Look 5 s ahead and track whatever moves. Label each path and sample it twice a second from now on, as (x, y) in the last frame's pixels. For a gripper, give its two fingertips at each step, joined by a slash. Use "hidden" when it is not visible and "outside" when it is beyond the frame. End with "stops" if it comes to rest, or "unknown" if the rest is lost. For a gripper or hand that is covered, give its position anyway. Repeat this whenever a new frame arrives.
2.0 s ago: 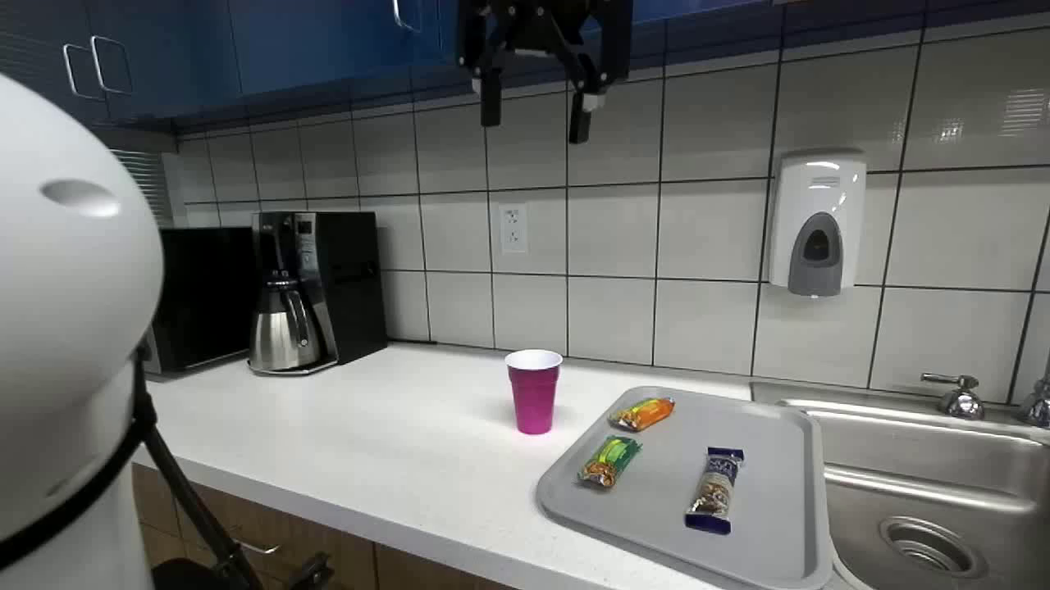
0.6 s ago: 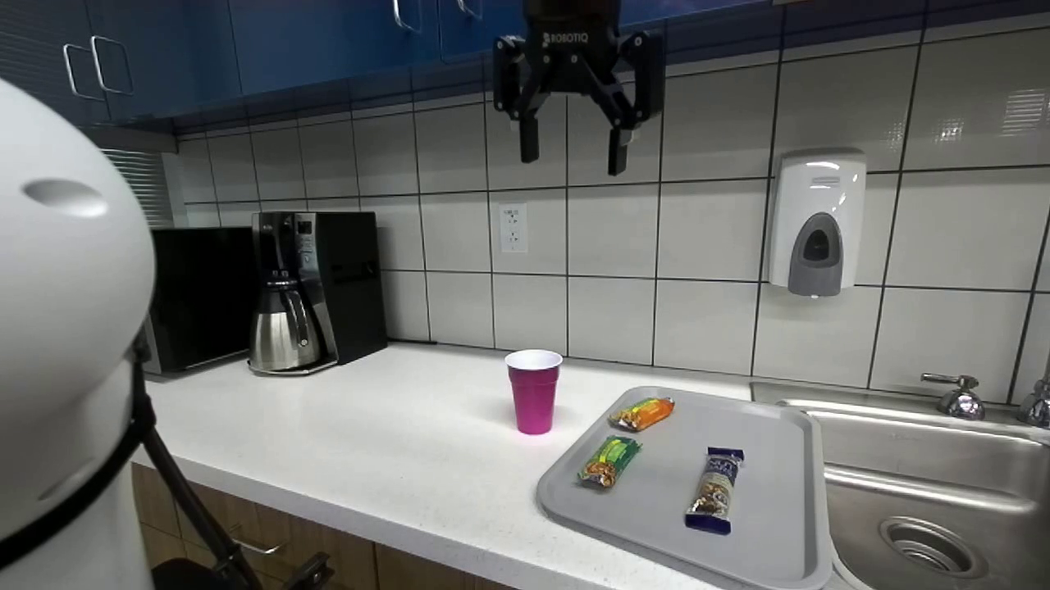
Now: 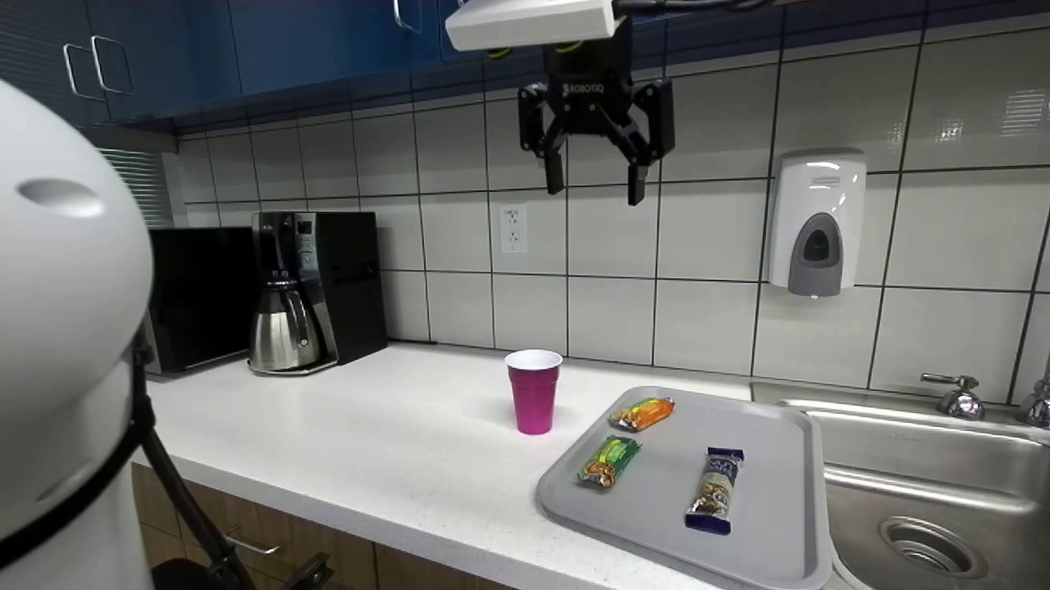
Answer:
gripper: (637, 200)/(560, 193) (652, 237)/(579, 229) (668, 281)/(597, 271) (670, 305)/(604, 295) (665, 319)/(608, 308) (672, 338)/(619, 326) (670, 360)/(619, 347) (668, 378)/(620, 365) (669, 387)/(622, 375) stops

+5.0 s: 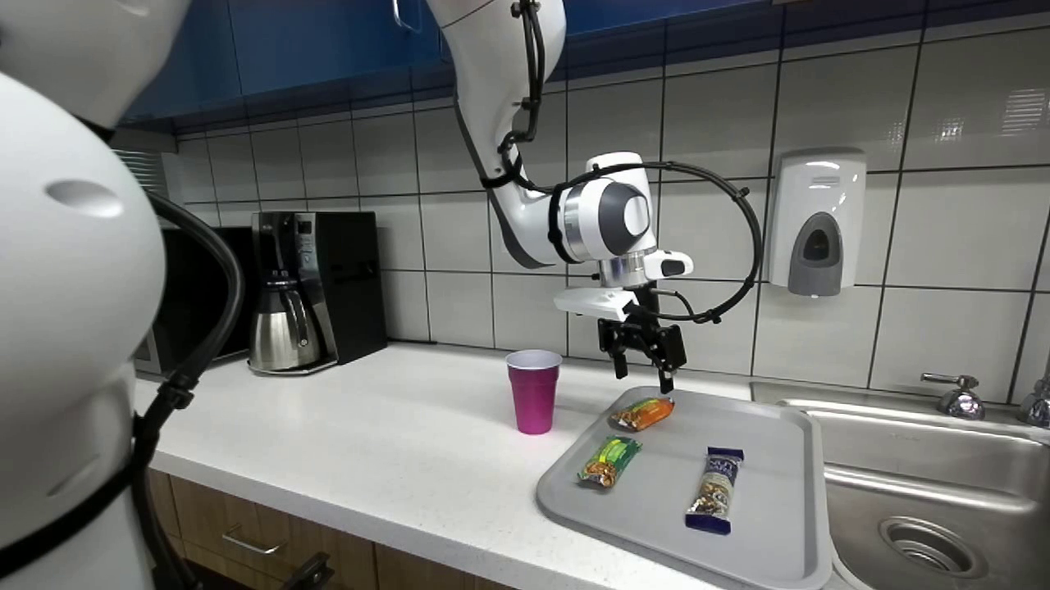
orange snack bar: (643, 413) (643, 413) (643, 413) (643, 413) (643, 413) (643, 413) (648, 414) (650, 415) (652, 401) (640, 387) (624, 381)
gripper: (668, 391)/(623, 379) (667, 392)/(623, 380) (667, 403)/(622, 391) (675, 407)/(631, 395) (678, 410)/(634, 398) (678, 415)/(636, 402) (670, 420)/(647, 412) (668, 418)/(650, 412) (670, 406)/(652, 400) (659, 391)/(641, 385) (638, 378)/(620, 372)

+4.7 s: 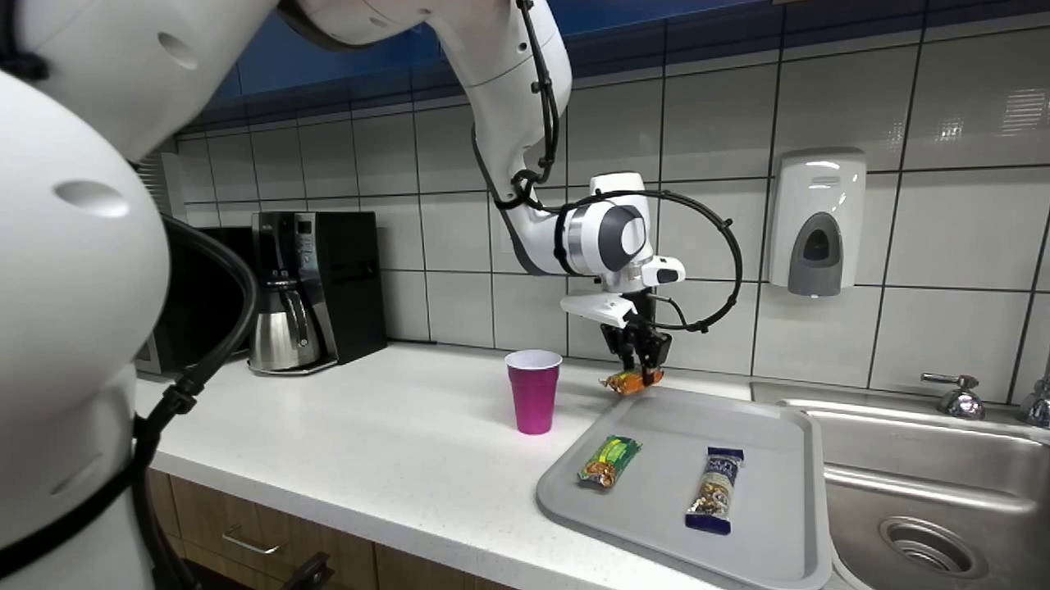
orange snack bar: (632, 380) (618, 383) (605, 385) (594, 387) stops
gripper: (649, 384)/(631, 378) (629, 377)/(611, 371) (610, 385)/(593, 379) (614, 389)/(591, 383) (629, 385)/(590, 374) (632, 378)/(594, 367) (638, 367)/(599, 355) (645, 370)/(604, 357) (647, 369)/(604, 356) (651, 378)/(606, 364) (661, 384)/(612, 369)

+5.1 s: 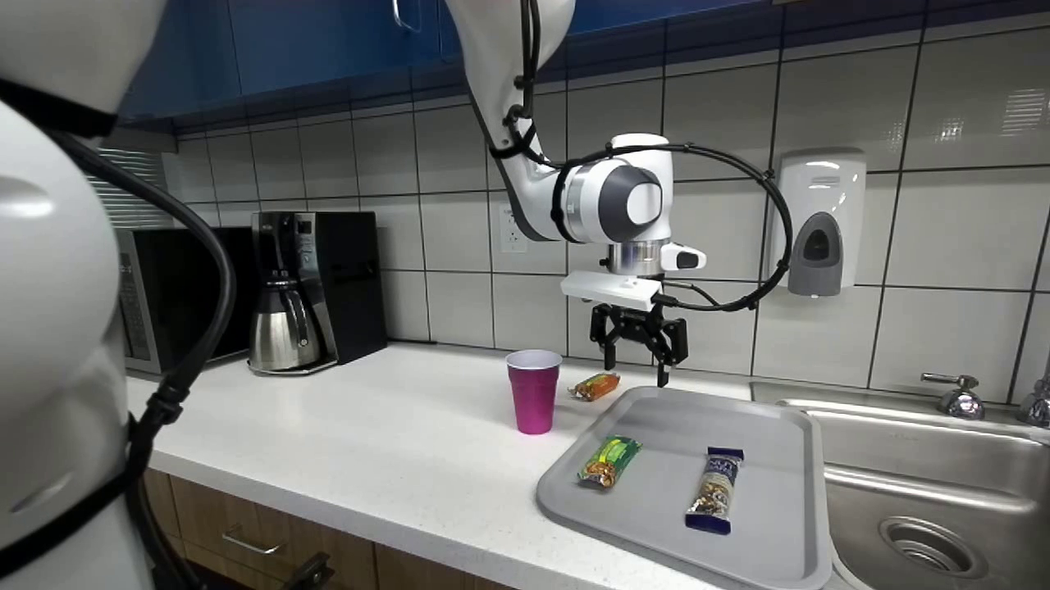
gripper: (662, 385)/(612, 371) (655, 396)/(601, 382) (649, 408)/(594, 393) (652, 413)/(593, 399) (644, 419)/(585, 406) (640, 426)/(581, 414) (643, 447)/(584, 433) (642, 460)/(583, 445) (648, 468)/(589, 453) (638, 474)/(607, 465) (637, 469)/(612, 462)

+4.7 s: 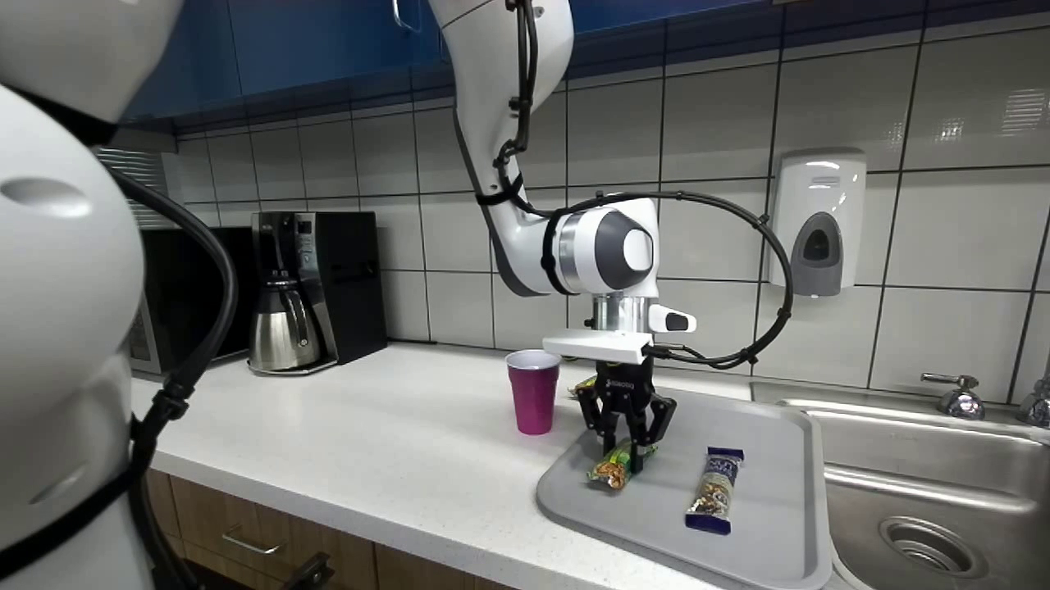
green snack bar: (622, 464) (620, 442) (619, 420) (604, 383) (587, 353) (576, 335) (546, 329) (525, 337) (503, 345) (484, 353) (474, 365)
gripper: (636, 472)/(611, 465) (636, 462)/(612, 456) (633, 430)/(609, 425) (623, 391)/(600, 388) (603, 358)/(581, 356) (598, 337)/(576, 335) (565, 331)/(544, 330) (532, 325)/(511, 323) (507, 335)/(486, 332) (499, 359)/(478, 357) (479, 359)/(457, 359)

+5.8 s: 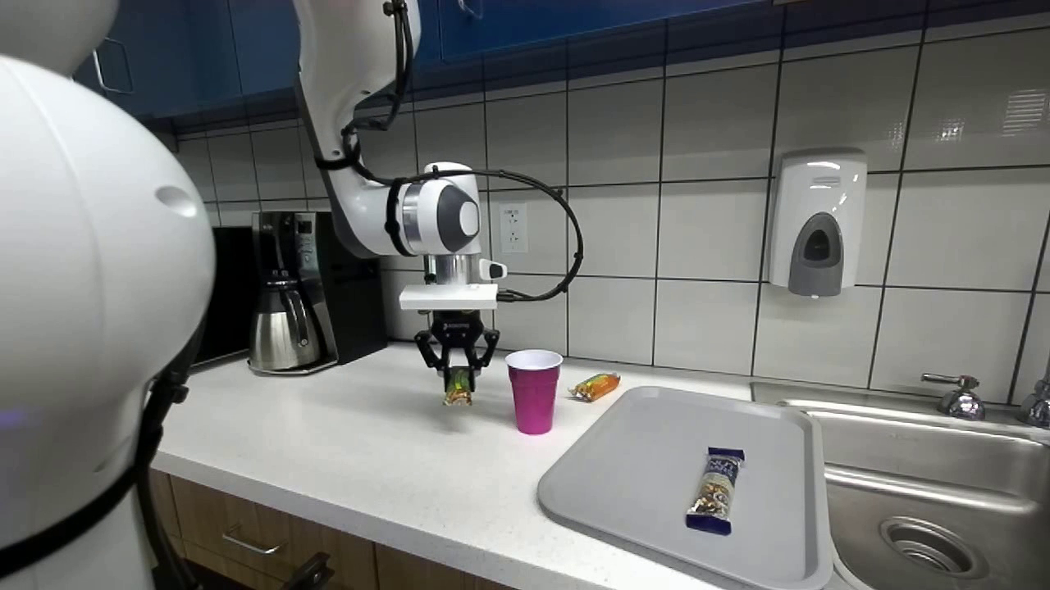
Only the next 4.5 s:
green snack bar: (458, 385) (455, 399) (453, 412) stops
gripper: (471, 389)/(450, 390) (467, 405)/(446, 407) (464, 414)/(442, 416) (470, 412)/(436, 415) (481, 394)/(432, 400) (490, 371)/(443, 377) (506, 350)/(461, 356) (526, 328)/(480, 334) (549, 314)/(503, 320) (578, 324)/(531, 328)

